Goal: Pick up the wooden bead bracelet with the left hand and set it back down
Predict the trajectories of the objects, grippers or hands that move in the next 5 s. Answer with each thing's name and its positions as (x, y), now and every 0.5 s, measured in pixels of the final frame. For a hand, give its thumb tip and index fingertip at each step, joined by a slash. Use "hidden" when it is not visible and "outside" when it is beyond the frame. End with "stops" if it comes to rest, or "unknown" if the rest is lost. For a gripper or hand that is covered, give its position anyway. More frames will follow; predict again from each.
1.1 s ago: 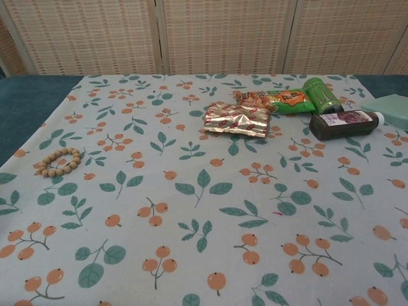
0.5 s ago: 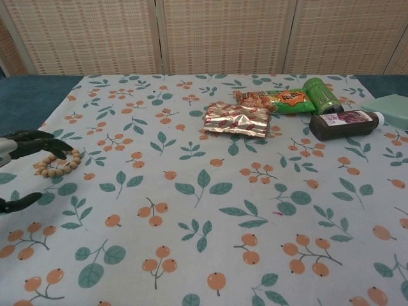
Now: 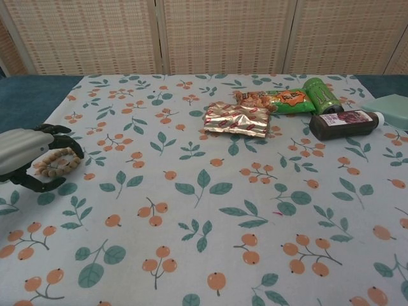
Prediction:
wooden bead bracelet: (59, 163) (59, 163) (59, 163) (52, 164) (46, 126) (48, 85) (69, 67) (52, 52) (60, 78) (71, 91) (81, 97)
left robot hand: (65, 179)/(83, 157) (48, 177)/(60, 160) (49, 178)/(54, 168) (50, 178)/(50, 170) (45, 123)/(46, 116) (45, 78)/(44, 78) (63, 60)/(65, 70) (51, 35)/(60, 41) (59, 57)/(70, 64) (71, 73)/(78, 78) (78, 77)/(87, 85)

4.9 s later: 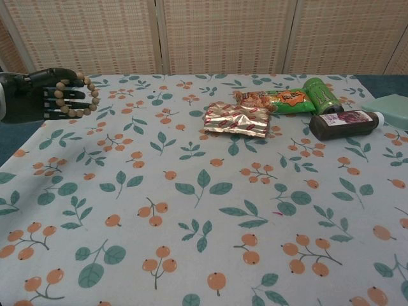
wooden bead bracelet: (77, 95) (96, 103) (88, 105) (93, 108) (100, 114) (100, 112) (98, 116) (102, 117) (99, 126) (99, 150) (112, 173)
left robot hand: (77, 77)/(84, 83) (82, 78)/(101, 93) (80, 80)/(95, 93) (80, 92)/(95, 97) (86, 101)/(103, 102) (87, 88)/(104, 100) (88, 94)/(101, 103) (87, 102)/(102, 106) (87, 120)/(102, 120) (86, 151)/(101, 145) (72, 161)/(90, 131)

